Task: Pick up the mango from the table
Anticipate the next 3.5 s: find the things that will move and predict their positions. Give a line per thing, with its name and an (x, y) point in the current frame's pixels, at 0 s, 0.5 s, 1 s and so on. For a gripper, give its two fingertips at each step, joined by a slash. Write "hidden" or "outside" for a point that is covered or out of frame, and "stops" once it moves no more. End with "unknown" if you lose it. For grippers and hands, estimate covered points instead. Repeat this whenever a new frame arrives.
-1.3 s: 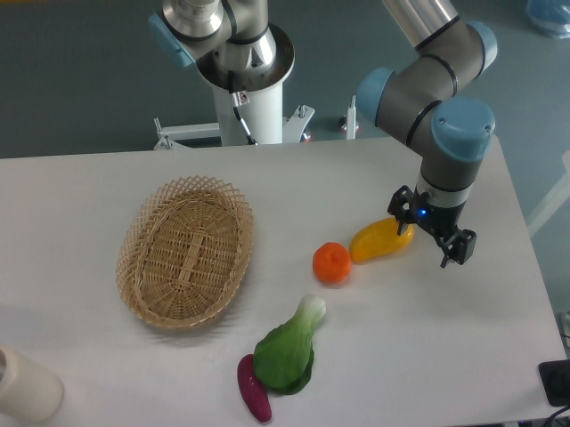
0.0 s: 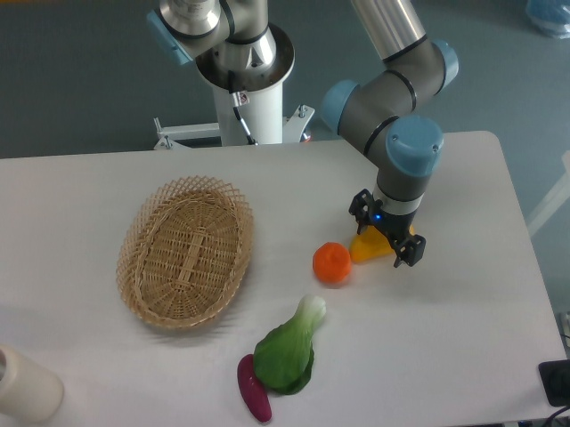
yellow mango: (381, 239) (381, 239) (381, 239) (381, 238) (386, 235) (396, 237) (406, 244) (411, 250)
gripper: (396, 263)/(362, 232) (391, 254)/(359, 224) (389, 253)/(358, 222) (386, 253)/(356, 222) (383, 249)/(367, 234) (395, 250)/(379, 235) (406, 261)/(386, 247) (413, 269)/(391, 254)

